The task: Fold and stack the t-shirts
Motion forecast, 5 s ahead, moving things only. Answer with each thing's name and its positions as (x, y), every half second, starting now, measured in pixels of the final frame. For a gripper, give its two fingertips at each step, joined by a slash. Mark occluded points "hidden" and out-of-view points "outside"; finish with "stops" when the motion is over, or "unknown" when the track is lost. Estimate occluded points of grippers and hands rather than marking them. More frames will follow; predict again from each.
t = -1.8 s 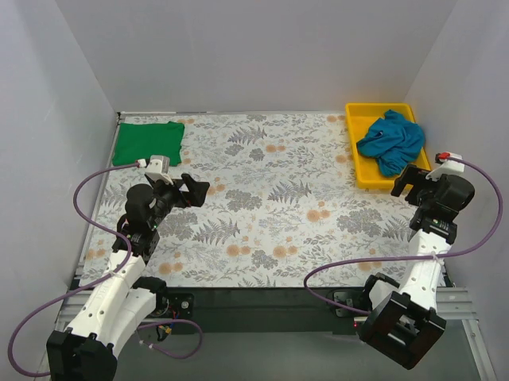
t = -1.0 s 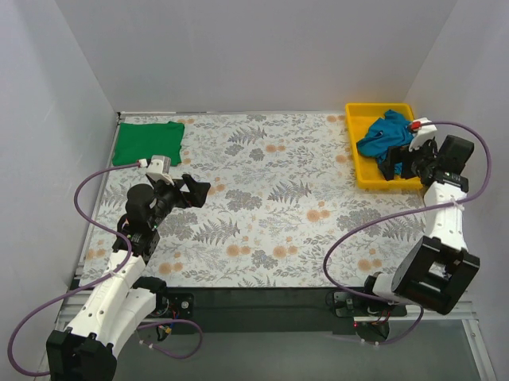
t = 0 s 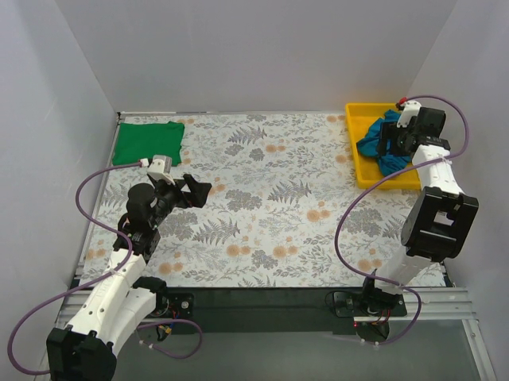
teal t-shirt: (392, 142) (392, 142) (392, 142) (390, 142) (373, 144) (353, 146) (314, 175) (291, 195) (287, 200) stops
robot's left gripper: (186, 180)/(211, 184) (187, 181)/(212, 184) (188, 182)/(213, 185) (188, 183)/(213, 186) (190, 183)/(214, 187) (190, 183)/(215, 187) (205, 189)/(225, 200) (225, 194)/(236, 208) (257, 203)/(272, 215) (261, 191)/(276, 196) (273, 191)/(276, 193)
robot's right gripper: (377, 149)/(398, 148) (364, 155)/(386, 147) (376, 154)/(397, 148) (382, 147)/(382, 147) (376, 141)/(376, 141) (357, 106)/(357, 106) (322, 115)/(322, 115) (287, 149)/(287, 149) (281, 155)/(281, 155) (282, 158)/(282, 158) (282, 161)/(282, 161)

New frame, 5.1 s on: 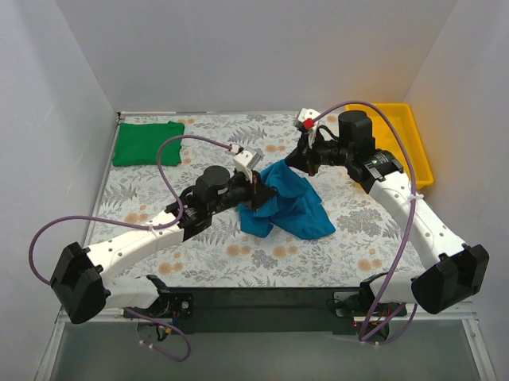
teal t-shirt: (286, 204) (288, 197) (311, 178) (293, 213) (281, 218) (265, 220) stops
robot's left gripper: (275, 191)/(277, 192) (281, 184)/(282, 186) (280, 182)/(281, 183) (256, 218)/(257, 219) (232, 228)/(233, 228) (195, 229)/(198, 227) (189, 217)/(210, 208) (209, 209)/(233, 221) (213, 215)/(231, 233) (212, 219)/(226, 239) (217, 224)/(225, 244)
robot's right gripper: (282, 161)/(282, 161) (299, 149)/(299, 149) (317, 128)/(317, 128) (284, 166)/(284, 166) (251, 182)/(251, 182) (207, 185)/(216, 163) (282, 195)/(288, 168) (316, 231)/(322, 208) (319, 232)/(327, 213) stops

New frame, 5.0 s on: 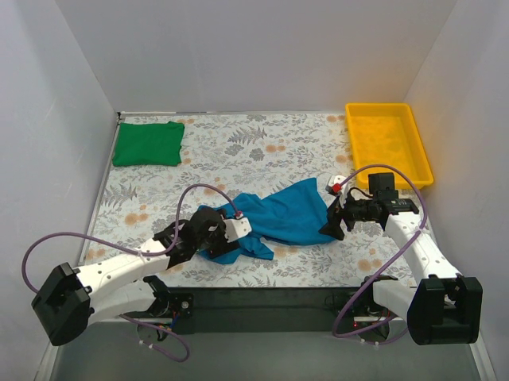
teal t-shirt: (263, 223) (263, 223) (263, 223) (265, 223) (265, 221) (264, 221) (263, 221) (254, 216) (242, 209) (244, 216) (249, 223)
robot's left gripper: (217, 223)/(225, 243) (223, 213)/(231, 233) (228, 218)/(229, 220) (219, 203)/(221, 204) (204, 192)/(206, 193) (200, 192)/(202, 192) (197, 193)/(199, 193) (176, 182)/(178, 182) (148, 163)/(150, 164) (148, 163)/(150, 165) (186, 149)/(188, 149)
robot's right gripper: (319, 230)/(327, 211) (318, 230)/(326, 210) (318, 230)/(326, 211) (318, 231)/(325, 213) (315, 243)/(317, 222) (312, 241)/(315, 225) (308, 244)/(309, 235) (307, 203)/(307, 203) (337, 165)/(337, 165) (358, 176)/(358, 176) (328, 157)/(328, 157)

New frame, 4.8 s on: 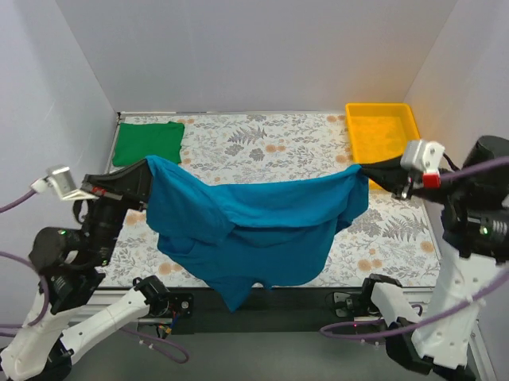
teal t-shirt: (251, 227) (245, 215) (246, 208) (246, 208) (246, 208) (246, 208) (248, 209) (254, 210) (258, 211) (261, 213) (262, 214)
robot's left gripper: (156, 153)/(158, 153) (168, 169)/(169, 167) (175, 160)/(183, 152) (166, 169)/(181, 157) (203, 217)/(217, 203) (213, 235)/(229, 223) (227, 239)/(244, 232) (242, 246)/(263, 246) (248, 252)/(251, 253) (243, 265)/(245, 264) (233, 282)/(234, 282)
robot's right gripper: (354, 163)/(354, 163) (308, 167)/(308, 167) (310, 148)/(321, 141) (311, 216)/(316, 199) (319, 228)/(327, 219) (320, 224)/(324, 221) (338, 224)/(338, 224) (358, 233)/(358, 233) (365, 238)/(365, 238) (369, 244)/(369, 244) (371, 254)/(371, 254)

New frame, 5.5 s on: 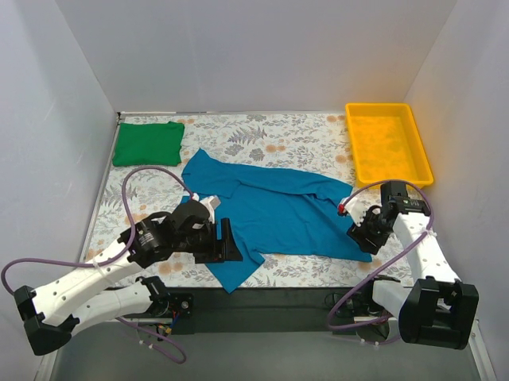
robot's left gripper: (224, 260)/(242, 257) (215, 219)/(244, 219) (204, 205)/(232, 205) (197, 212)/(226, 212) (196, 212)/(224, 211) (196, 210)/(224, 209) (196, 210)/(224, 209) (196, 210)/(224, 209) (195, 209)/(222, 206) (188, 206)/(204, 194) (182, 193)/(192, 183)
robot's right gripper: (362, 251)/(369, 237) (346, 238)/(352, 224) (328, 233)/(334, 219) (323, 226)/(330, 212) (327, 223)/(334, 209) stops

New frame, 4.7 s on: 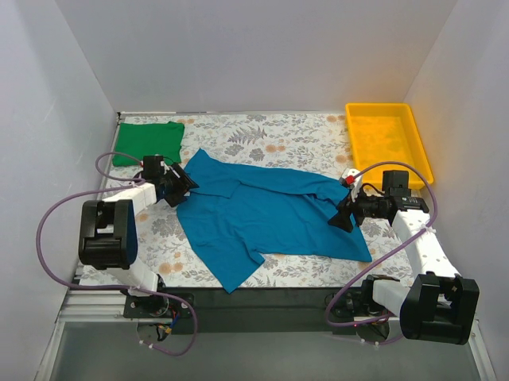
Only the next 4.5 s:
robot's left gripper: (186, 198)/(197, 186) (183, 191)/(191, 183) (185, 189)/(190, 184) (187, 187)/(188, 185) (185, 177)/(186, 176) (184, 180)/(185, 179) (183, 186)/(185, 185) stops
robot's right gripper: (328, 221)/(336, 208) (328, 221)/(336, 208) (328, 221)/(336, 208) (328, 221)/(336, 207) (328, 221)/(336, 207) (330, 221)/(339, 208) (342, 214)/(352, 203) (346, 208)/(355, 199) (338, 207)/(344, 200) (340, 206)/(344, 202)

